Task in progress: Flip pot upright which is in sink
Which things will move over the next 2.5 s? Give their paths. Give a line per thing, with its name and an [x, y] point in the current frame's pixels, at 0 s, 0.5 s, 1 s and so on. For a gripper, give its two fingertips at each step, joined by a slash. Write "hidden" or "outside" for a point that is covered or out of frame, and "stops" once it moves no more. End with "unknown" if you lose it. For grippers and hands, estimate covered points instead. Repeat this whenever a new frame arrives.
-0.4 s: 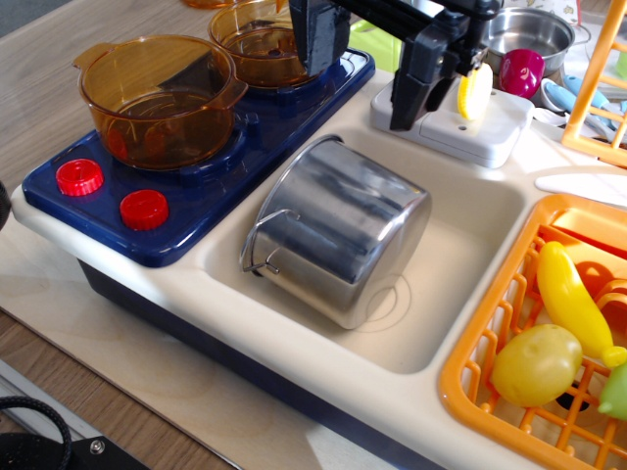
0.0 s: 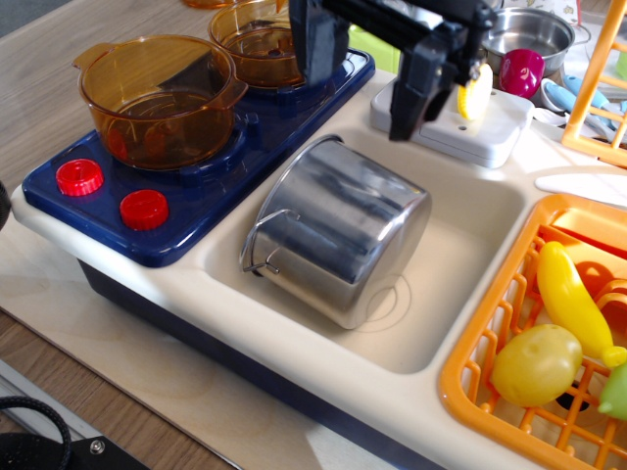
stainless steel pot: [336, 232] [336, 232] [336, 232] [336, 232] [375, 241] [382, 255]
transparent amber pot: [159, 102] [159, 102] [159, 102] [167, 92] [154, 102] [154, 102]
black robot gripper: [312, 84]/[399, 139] [287, 106]/[365, 137] [278, 145]/[353, 167] [281, 174]/[360, 196] [347, 185]/[409, 216] [420, 210]/[441, 219]

